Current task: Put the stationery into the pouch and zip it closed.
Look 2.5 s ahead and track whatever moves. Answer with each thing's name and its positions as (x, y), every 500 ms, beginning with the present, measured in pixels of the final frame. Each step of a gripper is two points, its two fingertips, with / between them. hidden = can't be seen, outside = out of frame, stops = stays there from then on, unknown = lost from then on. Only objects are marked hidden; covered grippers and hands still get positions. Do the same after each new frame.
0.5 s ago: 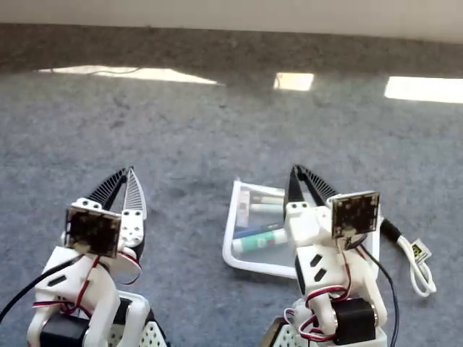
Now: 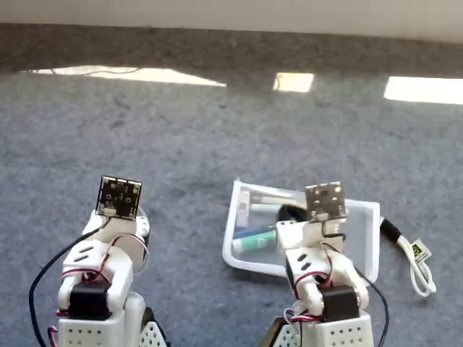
left gripper: (131, 210)/(137, 208) (132, 234)/(137, 233) (133, 244)/(138, 243) stops
right gripper: (281, 207)/(286, 205) (276, 224)/(280, 222) stops

